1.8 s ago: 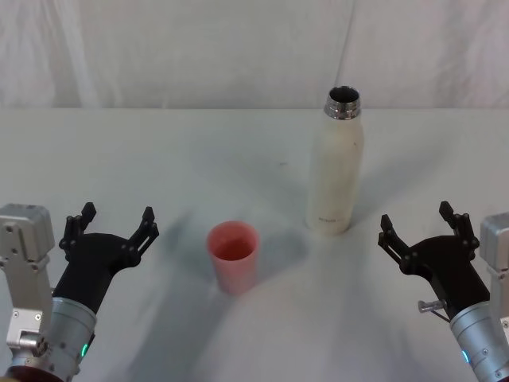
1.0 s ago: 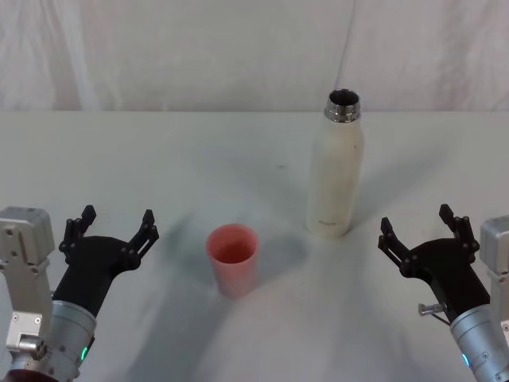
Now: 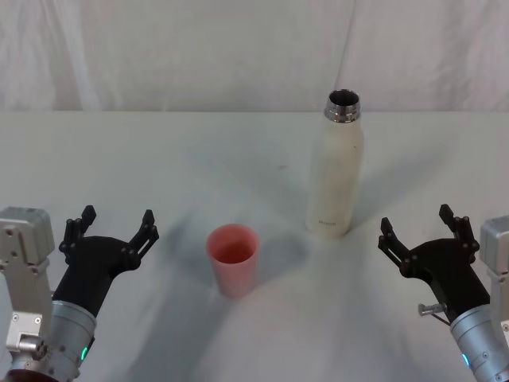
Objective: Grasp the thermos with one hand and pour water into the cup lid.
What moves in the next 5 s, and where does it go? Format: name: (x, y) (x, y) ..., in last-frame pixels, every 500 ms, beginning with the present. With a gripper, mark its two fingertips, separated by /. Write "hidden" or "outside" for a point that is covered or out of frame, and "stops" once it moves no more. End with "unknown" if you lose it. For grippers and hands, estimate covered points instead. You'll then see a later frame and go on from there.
cream thermos bottle: (336, 167) (336, 167) (336, 167) (336, 167) (336, 167) (335, 167) (334, 167) (331, 166) (330, 156) (333, 143) (334, 141)
right gripper: (386, 220)/(444, 208) (366, 209)/(422, 194) (347, 197)/(400, 181) (334, 185)/(385, 170) (325, 175)/(375, 160) (315, 171)/(365, 156) (308, 169)/(357, 154) (303, 166)/(352, 152) (302, 156)/(351, 142) (304, 145)/(354, 130) (305, 143)/(355, 128)

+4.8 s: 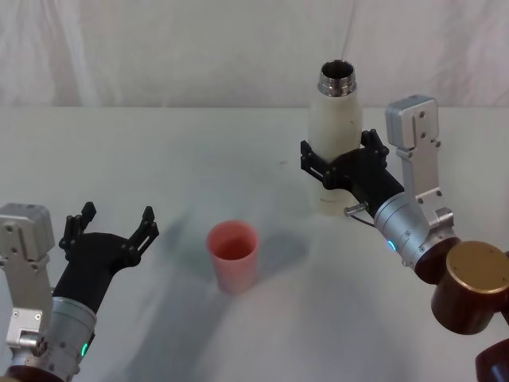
cream thermos bottle: (334, 141) (334, 141) (340, 148) (354, 163) (363, 175) (357, 175) (351, 178) (345, 187) (338, 196) (334, 202) (331, 203)
right gripper: (305, 143)/(355, 128) (305, 144)/(355, 129) (310, 151)/(361, 134) (323, 167)/(375, 146) (330, 182)/(381, 152) (325, 188)/(370, 149) (326, 198)/(360, 150) (325, 210)/(348, 157) (322, 218)/(336, 166) (321, 223)/(329, 173) (320, 224)/(323, 174)

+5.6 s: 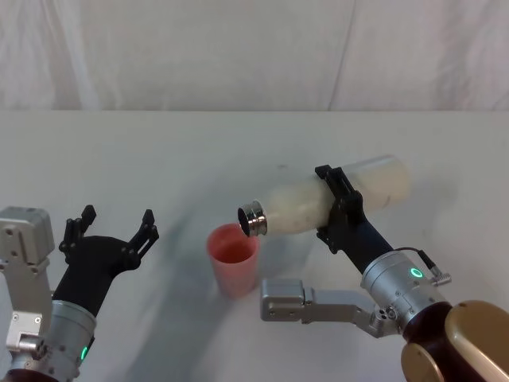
cream thermos bottle: (328, 199) (329, 195) (327, 191) (326, 189) (324, 188) (322, 188) stops
right gripper: (320, 219)/(318, 169) (321, 215)/(317, 166) (320, 212)/(313, 164) (319, 211)/(312, 163) (317, 210)/(310, 162) (316, 210)/(308, 162) (315, 210)/(308, 161) (314, 209)/(311, 159) (313, 209)/(315, 157) (311, 209)/(316, 155) (308, 210)/(316, 155)

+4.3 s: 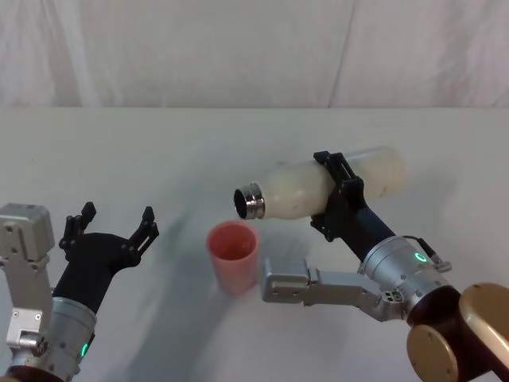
cream thermos bottle: (324, 185) (322, 186) (319, 186) (320, 186) (324, 182) (329, 179) (336, 177) (343, 176) (340, 169) (332, 165) (328, 169)
right gripper: (313, 208)/(317, 155) (309, 210)/(316, 155) (306, 211)/(315, 155) (302, 208)/(320, 153) (298, 198)/(332, 151) (298, 190)/(344, 151) (306, 185)/(354, 155) (313, 180)/(365, 159) (311, 171)/(363, 155) (303, 166)/(353, 151) (300, 170)/(349, 154)

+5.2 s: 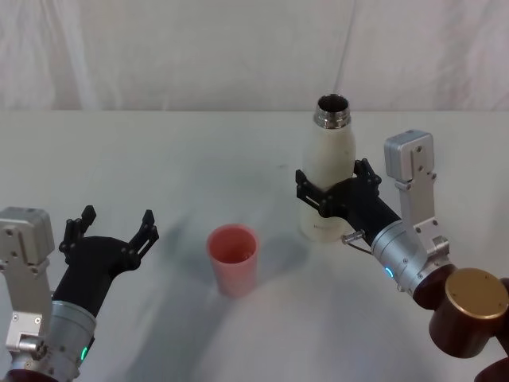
right gripper: (299, 173)/(349, 157) (300, 176)/(351, 160) (301, 179)/(352, 163) (318, 186)/(367, 170) (341, 197)/(393, 181) (352, 208)/(406, 191) (351, 215)/(406, 197) (351, 220)/(406, 201) (353, 224)/(407, 206) (355, 227)/(409, 208) (357, 223)/(411, 204)

